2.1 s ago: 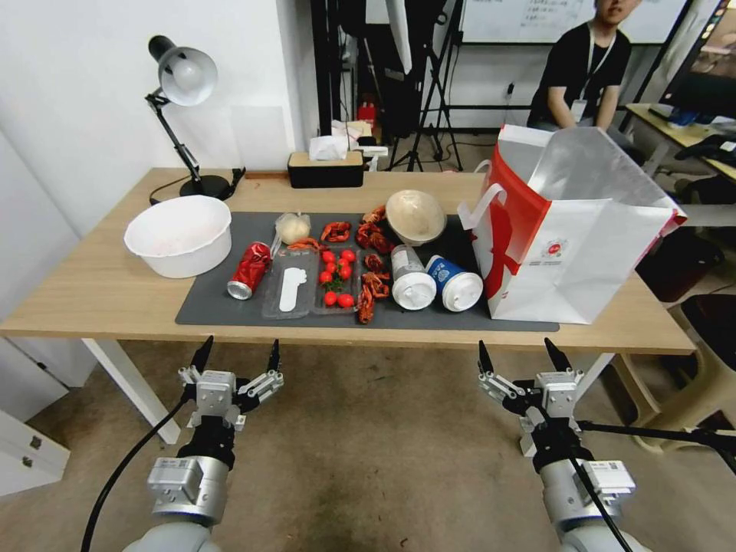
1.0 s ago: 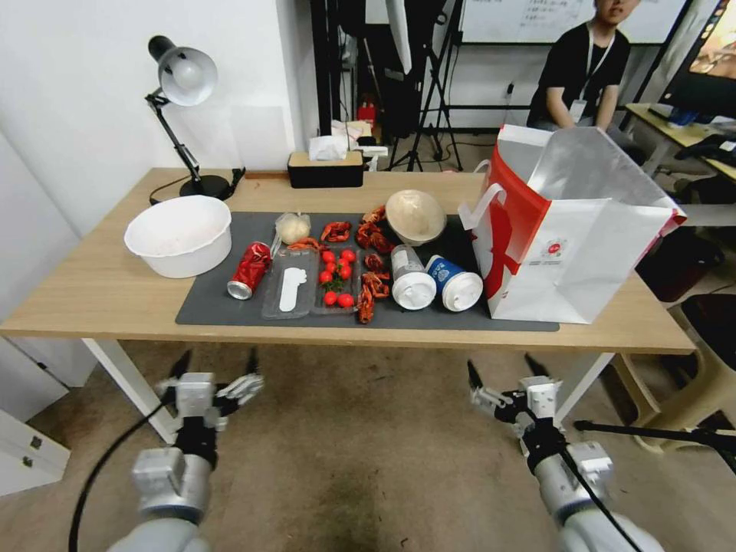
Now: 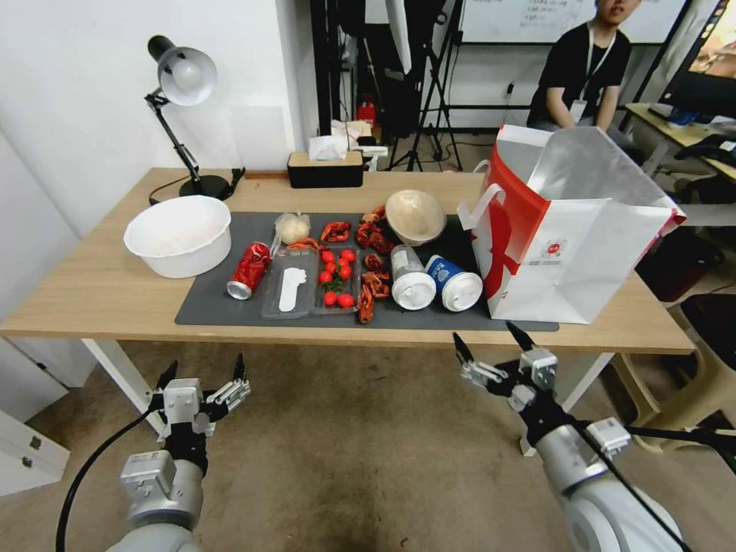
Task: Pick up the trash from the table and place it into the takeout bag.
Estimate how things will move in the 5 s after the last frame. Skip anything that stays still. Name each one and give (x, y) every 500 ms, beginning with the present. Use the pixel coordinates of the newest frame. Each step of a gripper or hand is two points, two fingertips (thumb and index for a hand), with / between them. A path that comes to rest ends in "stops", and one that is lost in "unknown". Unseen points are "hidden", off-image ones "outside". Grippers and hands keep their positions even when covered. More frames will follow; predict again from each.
blue paper cup with white lid: (454, 283) (454, 283) (454, 283) (454, 282) (454, 282) (453, 282) (479, 251) (550, 174) (621, 97) (611, 130) hidden
robot's left gripper: (178, 362)/(241, 355) (202, 348)/(261, 345) (197, 351)/(257, 348) (194, 357)/(255, 353) stops
robot's right gripper: (506, 319)/(454, 329) (498, 272)/(453, 275) (490, 257)/(442, 265) (493, 268)/(444, 273) (483, 282)/(437, 286) (478, 285)/(440, 288) (476, 281)/(444, 284) (487, 229)/(449, 240) (573, 145)/(528, 147) (663, 144)/(597, 133) (625, 144)/(560, 139)

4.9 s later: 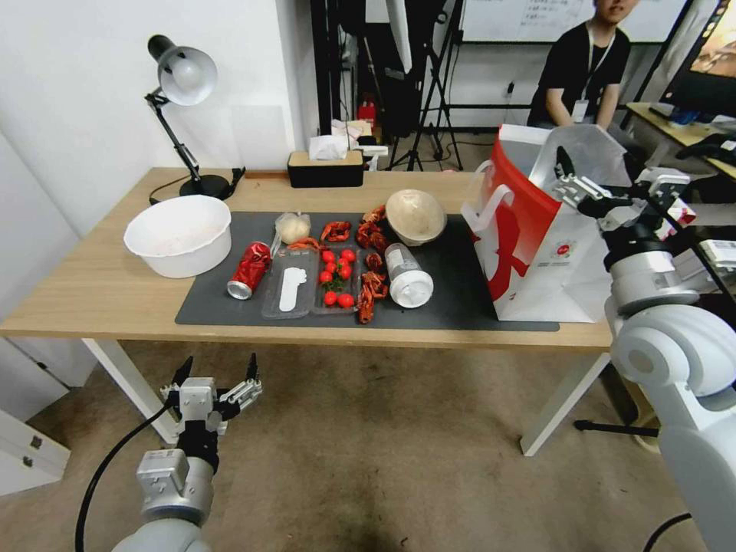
grey paper cup with white lid: (407, 276) (407, 276) (407, 276) (407, 276) (407, 276) (407, 276) (407, 276) (407, 276) (408, 276) (413, 262) (461, 194)
robot's right gripper: (635, 151)/(569, 145) (544, 193)/(485, 202) (537, 307)/(480, 314) (539, 348)/(483, 350) (536, 347)/(480, 348) (481, 288)/(427, 294) (461, 253)/(411, 255) (441, 268)/(393, 270) (437, 280)/(390, 282) (433, 281)/(396, 283) (443, 230)/(405, 236)

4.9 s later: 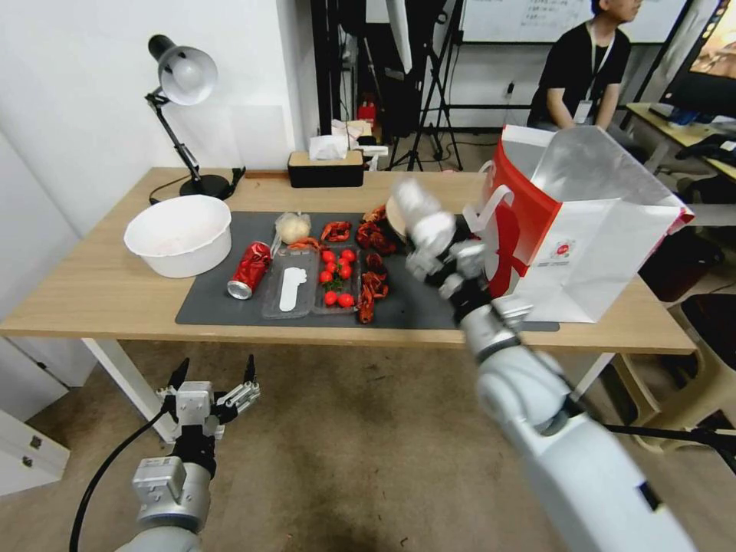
grey paper cup with white lid: (423, 215) (611, 109) hidden hidden hidden hidden hidden hidden hidden hidden hidden
robot's right gripper: (438, 241)/(401, 246) (601, 112)/(544, 113) (639, 157)/(566, 151) (554, 186)/(491, 190) (534, 305)/(476, 309) (537, 327)/(477, 327) (530, 335)/(470, 334) (496, 338)/(444, 333) (455, 291)/(421, 272) (447, 256)/(427, 220) (446, 259)/(427, 220)

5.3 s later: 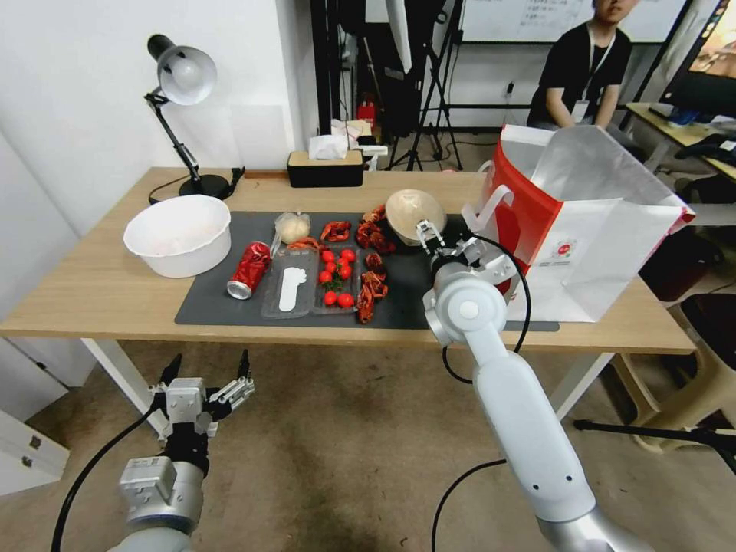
beige paper bowl: (415, 217) (415, 217) (415, 217) (415, 217) (415, 217) (414, 217) (412, 216) (412, 202) (427, 145) (501, 102) (584, 113)
seated person's hand: outside outside outside outside outside outside outside outside outside (631, 56)/(637, 62) (647, 6)/(657, 4)
robot's right gripper: (445, 258)/(424, 220) (440, 259)/(417, 222) (439, 253)/(417, 215) (434, 251)/(411, 215) (434, 255)/(411, 220) (427, 253)/(405, 219) (420, 245)/(409, 228) (429, 222)/(429, 221) (452, 162)/(452, 162) (546, 94)/(545, 94) (629, 145)/(620, 142)

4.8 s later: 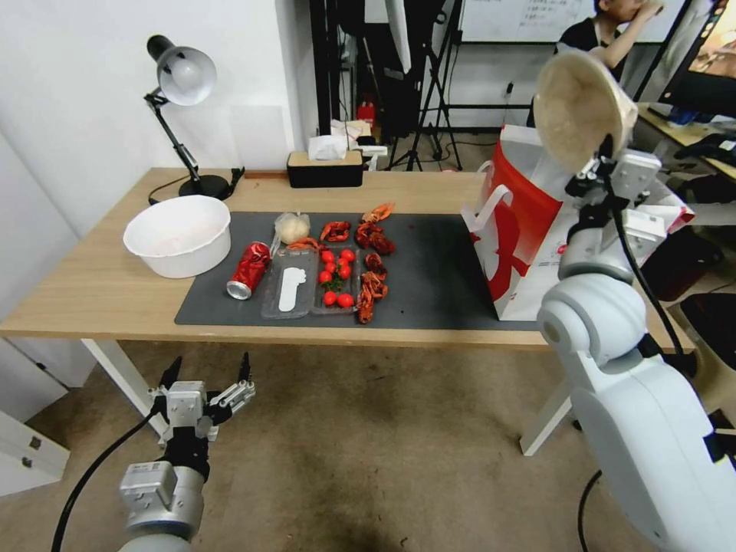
red soda can: (250, 270) (250, 270) (250, 270) (250, 270) (250, 270) (250, 270) (250, 270) (250, 270) (250, 270) (297, 236) (375, 178)
seated person's hand: (652, 7)/(662, 6) (639, 3)/(650, 1) (646, 28)/(655, 30) outside outside outside outside outside outside outside outside
robot's left gripper: (182, 358)/(246, 354) (184, 356)/(248, 352) (183, 354)/(248, 350) (184, 353)/(248, 349) (186, 348)/(248, 345) (189, 329)/(250, 327) (194, 280)/(244, 276) (215, 281)/(260, 274) (229, 284)/(270, 277) (236, 279)/(264, 275) (247, 251)/(270, 252)
robot's right gripper: (617, 132)/(616, 131) (633, 155)/(600, 147) (613, 140)/(547, 123) (521, 193)/(459, 197) (515, 313)/(456, 317) (514, 348)/(458, 349) (503, 339)/(446, 343) stops

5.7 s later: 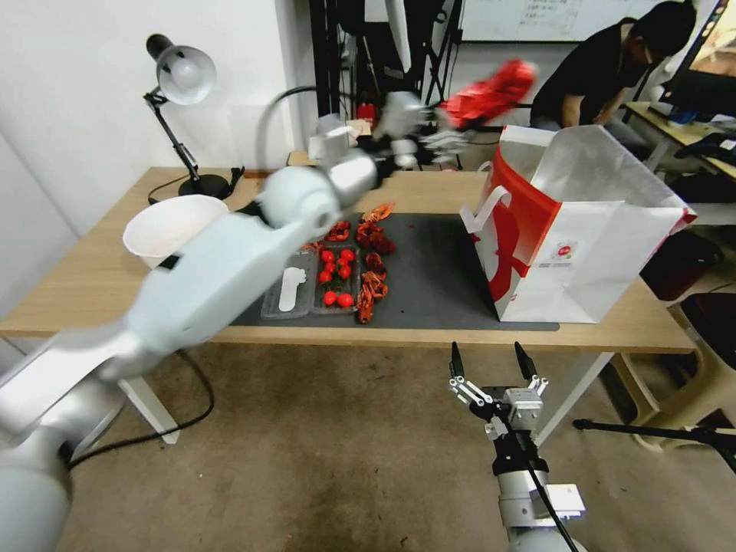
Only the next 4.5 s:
red soda can: (485, 98) (606, 152) hidden hidden hidden hidden hidden hidden hidden hidden
robot's left gripper: (462, 103)/(487, 120) (575, 145)/(596, 172) (539, 134)/(573, 181) (348, 140)/(393, 171) (227, 249)/(282, 261) (200, 325)/(257, 328) (206, 320)/(261, 321) (220, 281)/(271, 282) (263, 212)/(307, 210) (277, 215)/(316, 215)

